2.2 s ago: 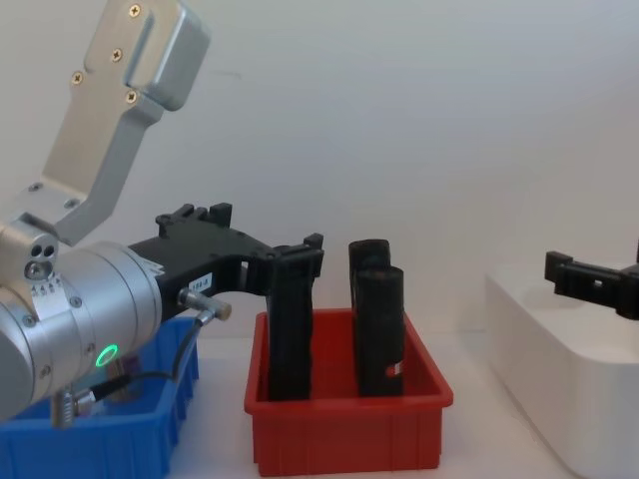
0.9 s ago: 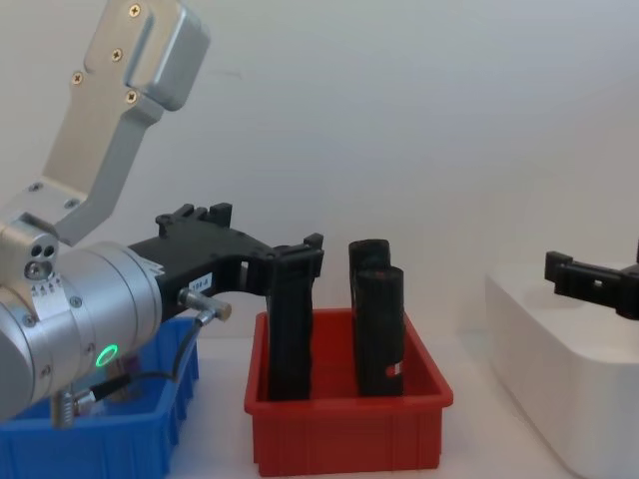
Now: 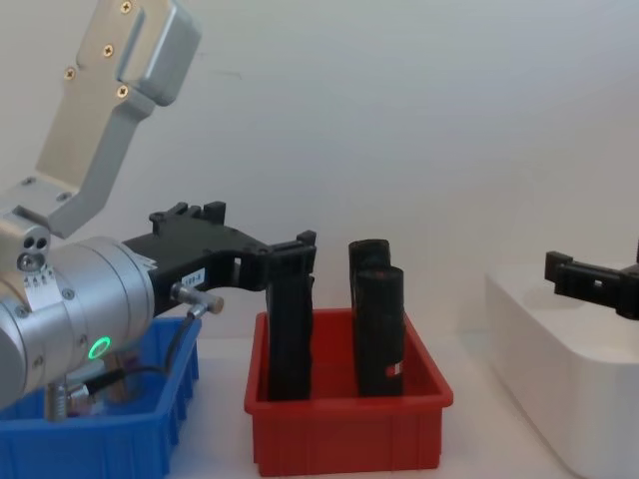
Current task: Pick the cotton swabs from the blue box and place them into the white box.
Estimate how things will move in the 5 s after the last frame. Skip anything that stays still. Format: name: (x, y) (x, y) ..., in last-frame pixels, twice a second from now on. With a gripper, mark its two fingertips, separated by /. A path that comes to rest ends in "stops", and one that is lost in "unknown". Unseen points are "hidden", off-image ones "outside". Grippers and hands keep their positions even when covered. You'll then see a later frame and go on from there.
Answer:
cotton swab jar with light blue lid: (78, 398) (78, 398) (78, 398) (78, 398) (78, 398) (78, 398) (78, 398) (77, 396) (89, 371) (132, 313) (197, 257)
left gripper: (217, 212)/(309, 242) (178, 236)/(265, 260) (133, 266)/(217, 283) (89, 297)/(171, 309) (64, 322)/(141, 332) (52, 338)/(123, 346) (56, 352)/(112, 360) (66, 357)/(106, 363) (79, 327)/(116, 332) (121, 264)/(160, 269) (190, 208)/(226, 212)

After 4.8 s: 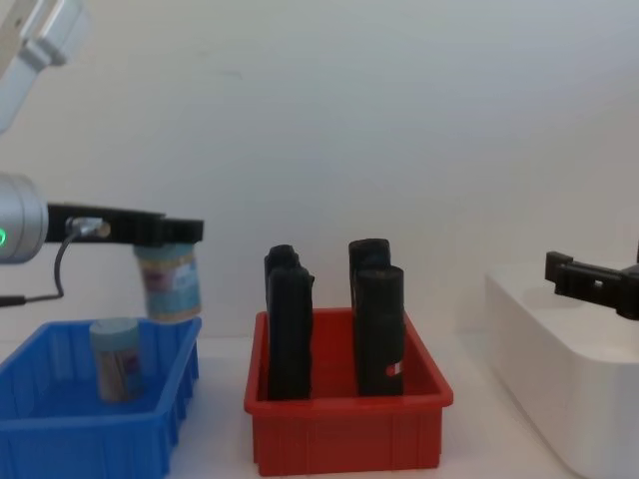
cotton swab jar with light blue lid: (168, 275) (242, 231) (302, 204) (321, 196) (327, 194) stops
left gripper: (159, 227)/(197, 231) (237, 180)/(271, 183) (302, 152)/(332, 153) (323, 143)/(354, 144) (329, 140)/(361, 141) (332, 140)/(363, 140) (332, 140)/(364, 140) (332, 140)/(364, 140) (332, 140)/(364, 140) (332, 140)/(364, 140) (323, 138)/(367, 140)
right gripper: (554, 265)/(637, 250) (554, 265)/(637, 250) (554, 265)/(637, 250) (554, 265)/(637, 250) (526, 260)/(616, 242) (438, 244)/(520, 218) (366, 237)/(443, 203) (339, 236)/(414, 201) (323, 237)/(397, 202) (308, 238)/(380, 202) (301, 233)/(367, 202)

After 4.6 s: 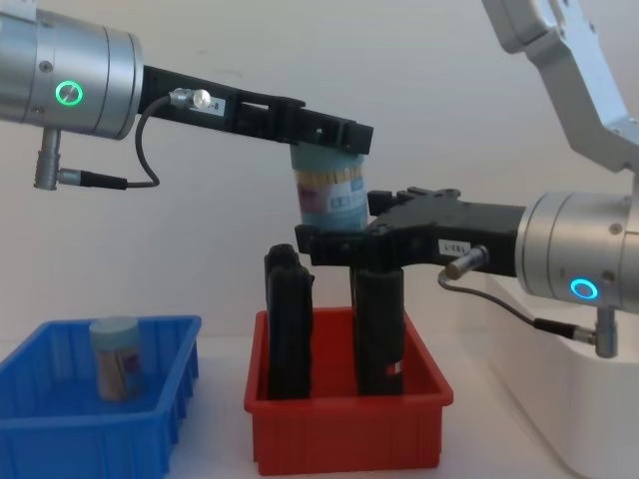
cotton swab jar with light blue lid: (330, 195) (327, 193) (323, 192) (345, 192) (407, 192) (501, 200) (593, 225) (614, 246) hidden hidden hidden
left gripper: (332, 140)/(364, 140) (321, 138)/(367, 140) (311, 137)/(371, 141) (304, 135)/(372, 141) stops
right gripper: (305, 238)/(376, 203) (301, 231)/(365, 201) (297, 224)/(353, 200) (319, 220)/(370, 200) (380, 223)/(432, 203) (473, 230)/(528, 211) (563, 254)/(621, 236) (584, 276)/(637, 257) (577, 288)/(637, 267) (570, 301)/(637, 277) (569, 301)/(637, 277)

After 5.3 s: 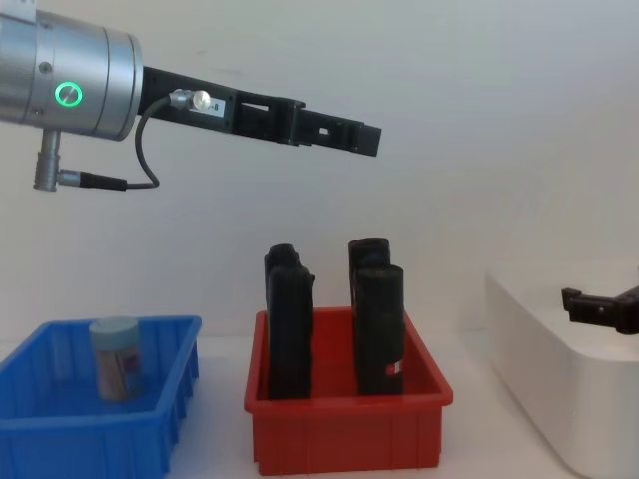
left gripper: (302, 136)/(372, 142) (289, 160)/(362, 178) (271, 182)/(348, 210) (247, 200)/(332, 232) (227, 212)/(318, 245) stops
right gripper: (569, 299)/(637, 275) (563, 291)/(637, 269) (557, 277)/(637, 258) (554, 267)/(637, 251) (554, 265)/(637, 250) (554, 265)/(637, 250) (546, 266)/(634, 250) (514, 272)/(598, 253) (465, 285)/(540, 262) (415, 303)/(483, 275) (394, 312)/(455, 284)

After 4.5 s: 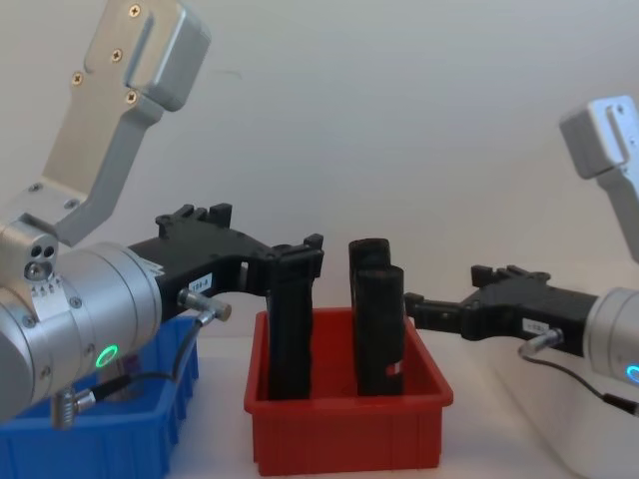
black folded umbrella with red label: (379, 346) (379, 346) (379, 346) (379, 346) (376, 335) (391, 291) (446, 232) (538, 202) (600, 207) (595, 349) (609, 362)
right gripper: (411, 304)/(479, 275) (392, 312)/(454, 285) (373, 320)/(428, 295) (354, 328)/(402, 304) (354, 316)/(399, 295) (373, 273)/(418, 252) (430, 213)/(478, 193) (525, 181)/(575, 162) (588, 187)/(637, 169) (581, 193)/(637, 177) (571, 202)/(637, 187)

